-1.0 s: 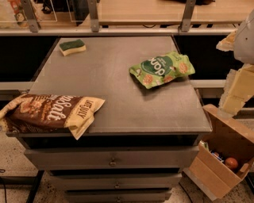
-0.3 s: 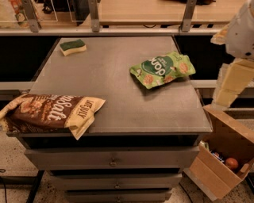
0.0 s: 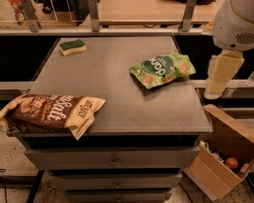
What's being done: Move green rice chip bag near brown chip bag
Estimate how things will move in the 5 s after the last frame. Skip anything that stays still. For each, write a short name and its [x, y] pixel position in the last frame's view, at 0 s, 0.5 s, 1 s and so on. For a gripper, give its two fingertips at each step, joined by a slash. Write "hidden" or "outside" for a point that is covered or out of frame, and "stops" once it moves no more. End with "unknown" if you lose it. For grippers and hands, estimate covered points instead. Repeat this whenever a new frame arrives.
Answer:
green rice chip bag: [162, 70] [162, 70] [162, 70] [162, 70] [162, 70] [163, 69] [164, 69] [167, 68] [169, 69] [162, 69] [155, 68]
robot gripper: [211, 96]/[204, 32] [205, 86]/[194, 24] [200, 80]/[179, 28] [186, 82]/[165, 34] [173, 83]/[150, 40] [164, 85]/[144, 47] [155, 86]/[138, 55] [153, 83]/[143, 64] [156, 80]/[152, 72] [150, 72]/[146, 65] [144, 64]/[140, 58]

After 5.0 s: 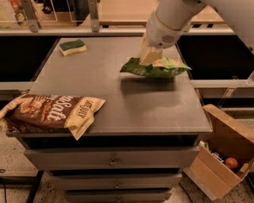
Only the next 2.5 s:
green rice chip bag: [155, 68] [136, 69] [116, 70] [99, 71] [87, 74] [75, 76]
robot gripper: [144, 64]/[140, 58] [125, 63]/[121, 57] [106, 61]/[102, 56] [88, 61]/[85, 56] [75, 63]/[73, 58] [62, 65]/[60, 60]

